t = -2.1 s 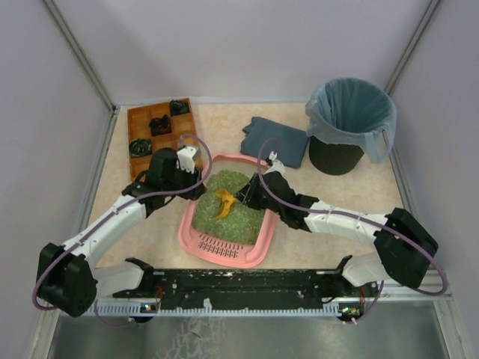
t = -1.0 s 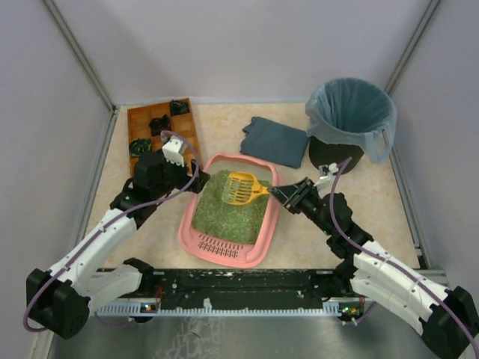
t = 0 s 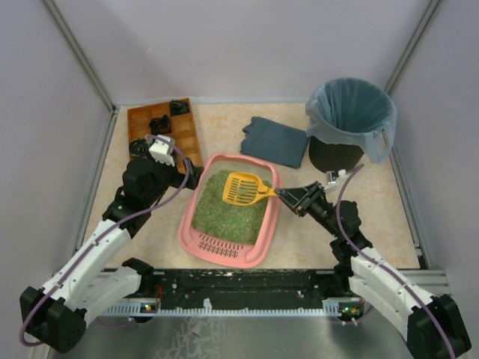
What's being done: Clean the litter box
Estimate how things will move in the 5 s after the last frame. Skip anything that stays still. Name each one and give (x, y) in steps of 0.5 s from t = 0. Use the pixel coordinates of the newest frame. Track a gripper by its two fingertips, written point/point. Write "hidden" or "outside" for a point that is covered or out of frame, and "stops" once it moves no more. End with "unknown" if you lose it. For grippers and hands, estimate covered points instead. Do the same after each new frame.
yellow litter scoop: (247, 189) (246, 192) (248, 189) (248, 191) (246, 195) (248, 180) (329, 101) (377, 104) (373, 99) (359, 102) (363, 103)
grey-green litter clump: (242, 191) (240, 197) (244, 195) (241, 199) (239, 204) (240, 190) (315, 105) (365, 105) (364, 102) hidden hidden
robot's left gripper: (178, 161)/(201, 166) (178, 163)/(201, 168) (179, 168)/(202, 173) (181, 171)/(203, 176) (182, 172)/(204, 177) (184, 173)/(205, 178) stops
robot's right gripper: (276, 190)/(276, 191) (278, 192)/(279, 194) (272, 192)/(273, 193) (277, 190)/(277, 192) (272, 195)/(272, 197) (277, 180)/(277, 181) (349, 120)/(350, 122) (389, 119)/(390, 123) (389, 106)/(391, 109) (372, 103)/(376, 105) (376, 101)/(380, 102)

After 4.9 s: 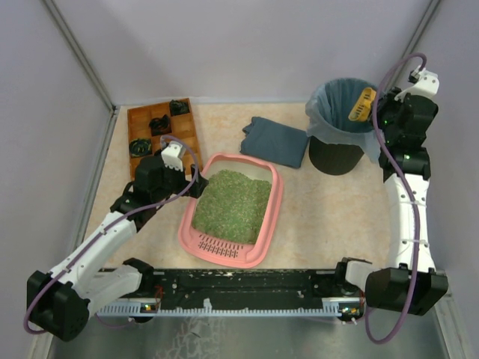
yellow litter scoop: (364, 105) (357, 90) (311, 95) (254, 144) (241, 188) (229, 218) (223, 217) (221, 213) (235, 204) (251, 192) (251, 182)
robot's left gripper: (186, 175)/(207, 181) (186, 175)/(207, 181) (185, 176)/(206, 181) (185, 177)/(202, 180) (189, 178)/(203, 180) (192, 180)/(205, 182) stops
robot's right gripper: (375, 103)/(379, 104) (378, 96)/(382, 97) (345, 85)/(349, 85) (264, 150)/(267, 149) (243, 194)/(247, 193) (236, 206)/(240, 206) (230, 207)/(233, 208) (232, 203)/(235, 204) (251, 192)/(254, 194) (263, 183)/(267, 184) (255, 168)/(259, 167)

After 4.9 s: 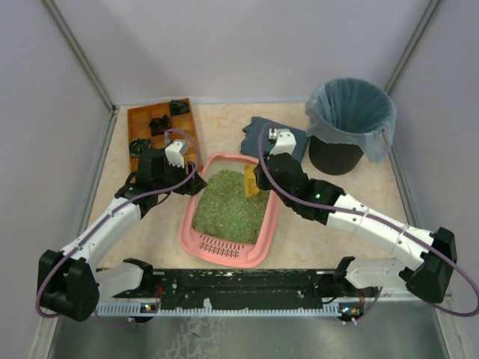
yellow litter scoop: (252, 181) (244, 189) (236, 196) (228, 204) (239, 195) (242, 188) (220, 216) (211, 226) (217, 216) (229, 192) (232, 195)
robot's right gripper: (256, 169)/(260, 169) (250, 179)/(254, 178) (240, 186)/(243, 186) (236, 193)/(239, 194) (250, 182)/(253, 183) (247, 175)/(251, 173) (220, 208)/(222, 205) (206, 214)/(207, 212) (215, 199)/(217, 196) (234, 171)/(237, 168) (226, 185)/(229, 182)

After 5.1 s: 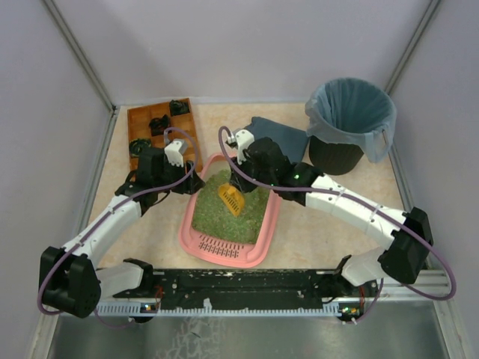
yellow litter scoop: (232, 198) (241, 202) (231, 210) (222, 213) (221, 215) (221, 214) (224, 210) (229, 207) (237, 203) (245, 200) (243, 199)
grey-green litter clump: hidden hidden hidden hidden hidden (210, 212) (211, 211) (215, 207) (224, 201) (232, 196) (235, 199)
robot's right gripper: (231, 181)/(234, 179) (247, 181)/(251, 180) (235, 192)/(238, 193) (227, 197)/(230, 198) (229, 199)/(232, 200) (236, 197)/(238, 198) (241, 192)/(243, 193) (251, 194)/(253, 195) (270, 197)/(271, 199) (274, 195)/(274, 196) (277, 192)/(276, 193)

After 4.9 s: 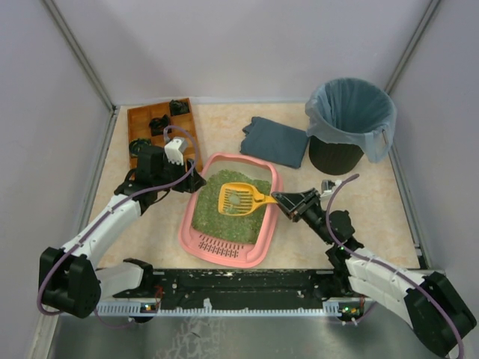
yellow litter scoop: (243, 199) (243, 197) (244, 194) (241, 183) (268, 145) (309, 114) (354, 104) (368, 102) (365, 97) (318, 114) (266, 158)
grey-green litter clump: (234, 200) (237, 192) (234, 196) (236, 183) (262, 144) (303, 114) (350, 105) hidden hidden hidden hidden
robot's right gripper: (273, 193)/(273, 194) (274, 190)/(274, 192) (272, 188)/(272, 189) (271, 178)/(271, 179) (295, 138)/(295, 140) (349, 111)/(349, 114) (388, 112)/(388, 114) (397, 102)/(399, 104) (391, 95)/(394, 96) (348, 97)/(350, 98) (281, 151)/(283, 152)

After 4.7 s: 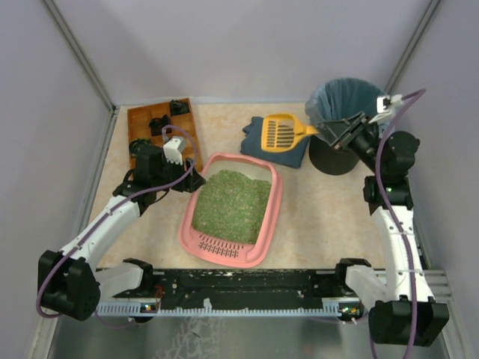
yellow litter scoop: (285, 132) (250, 178) (251, 187) (248, 188) (235, 194) (227, 200) (233, 206) (233, 206) (231, 204) (235, 203) (243, 202)
pink litter box with green litter: (230, 210) (230, 210) (230, 210) (230, 210) (230, 210) (230, 210) (236, 214) (239, 215) stops
robot's right gripper: (315, 122)/(316, 123) (268, 163)/(270, 163) (265, 166)/(268, 167) (256, 167)/(259, 168) (242, 176)/(245, 176) (234, 186)/(237, 187) (243, 193)/(245, 194) (244, 192)/(246, 193) (242, 189)/(245, 190) (249, 186)/(251, 187) (265, 191)/(266, 192)

